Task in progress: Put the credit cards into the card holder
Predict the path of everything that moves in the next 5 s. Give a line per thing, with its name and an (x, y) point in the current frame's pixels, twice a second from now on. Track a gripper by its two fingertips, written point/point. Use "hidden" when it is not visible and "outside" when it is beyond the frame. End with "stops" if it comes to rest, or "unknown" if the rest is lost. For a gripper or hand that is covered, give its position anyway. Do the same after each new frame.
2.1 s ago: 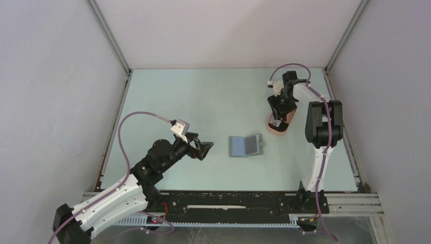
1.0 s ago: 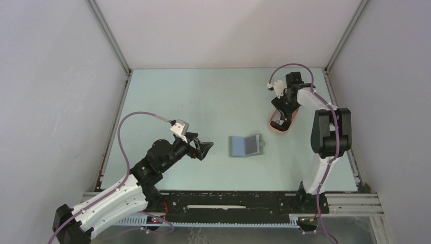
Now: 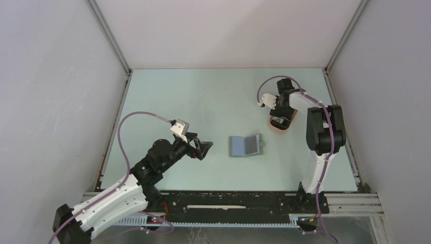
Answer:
robot's right gripper: (288, 119)/(290, 110) (286, 117)/(289, 109) (287, 113)/(289, 106) (286, 114)/(290, 105) (286, 118)/(290, 108) (286, 116)/(290, 108) (287, 111)/(290, 103) (288, 107)/(292, 100) (290, 105)/(291, 103) (294, 105)/(294, 105) (294, 101)/(294, 101)

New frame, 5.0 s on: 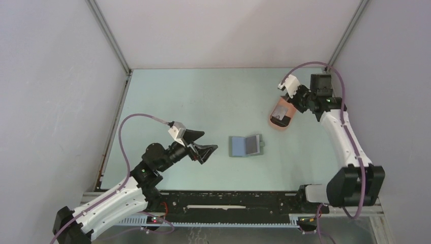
black credit card: (281, 119) (251, 136) (246, 145) (246, 140) (245, 134) (242, 128) (239, 130) (241, 137) (243, 143) stops
robot's left gripper: (205, 132)/(217, 144) (220, 140)/(226, 158) (225, 133)/(233, 145) (232, 135)/(236, 129) (245, 131)/(245, 127) (243, 126)/(243, 126) (236, 133)/(236, 133) (242, 141)/(242, 141) (242, 137)/(243, 141) (209, 128)/(221, 138) (223, 143)/(231, 149)
robot's right gripper: (292, 102)/(292, 102) (259, 136)/(259, 136) (254, 144)/(254, 144) (255, 135)/(255, 135) (250, 136)/(250, 136) (253, 149)/(255, 129) (254, 144)/(256, 130) (249, 142)/(248, 136) (247, 141)/(247, 141) stops

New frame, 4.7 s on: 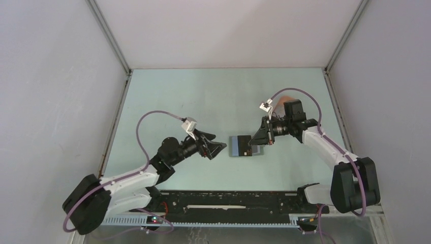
robot's left gripper: (216, 136)/(226, 144) (230, 143)/(236, 148) (238, 141)/(239, 142) (235, 137)/(235, 137) (232, 138)/(232, 138) (234, 134)/(234, 134) (237, 135)/(237, 135) (237, 134)/(237, 134) (237, 134)/(237, 134) (236, 135)/(236, 135) (237, 138)/(237, 138)
robot's right gripper: (248, 143)/(248, 143) (248, 143)/(248, 143) (246, 146)/(246, 146) (247, 143)/(250, 138) (252, 148)/(252, 148) (256, 148)/(256, 148) stops

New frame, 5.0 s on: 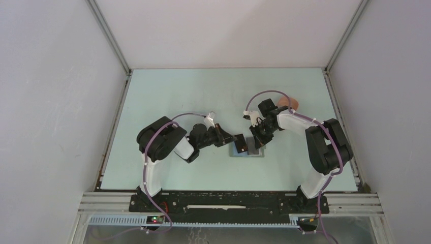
black credit card: (240, 144) (242, 146) (244, 146) (244, 147) (245, 148) (247, 147) (250, 147) (251, 147) hidden hidden hidden
robot's left gripper: (237, 138)/(237, 138) (238, 140)/(238, 140) (240, 141)/(240, 141) (240, 142)/(240, 142) (241, 142)/(241, 142) (243, 142)/(243, 142) (244, 142)/(244, 142) stops
robot's right gripper: (256, 148)/(256, 148) (256, 148)/(256, 148) (256, 148)/(256, 148) (256, 148)/(256, 148) (256, 148)/(256, 148) (256, 149)/(256, 149) (250, 149)/(252, 146) (235, 148)/(235, 148) (237, 147)/(237, 147) (241, 148)/(241, 148) (247, 147)/(247, 147)

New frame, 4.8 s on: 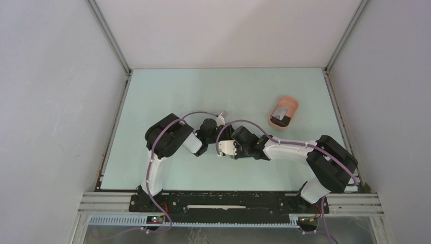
robot's left gripper: (245, 142)/(247, 141) (244, 142)/(247, 141) (240, 140)/(244, 138) (232, 129)/(240, 130) (211, 120)/(224, 126) (199, 122)/(215, 125) (191, 123)/(207, 126) stops
robot's right gripper: (245, 147)/(245, 147) (250, 145)/(250, 145) (255, 142)/(256, 138) (266, 124)/(274, 113) (269, 105)/(279, 100) (271, 105)/(283, 108) (274, 106)/(285, 112) (276, 109)/(288, 116) stops

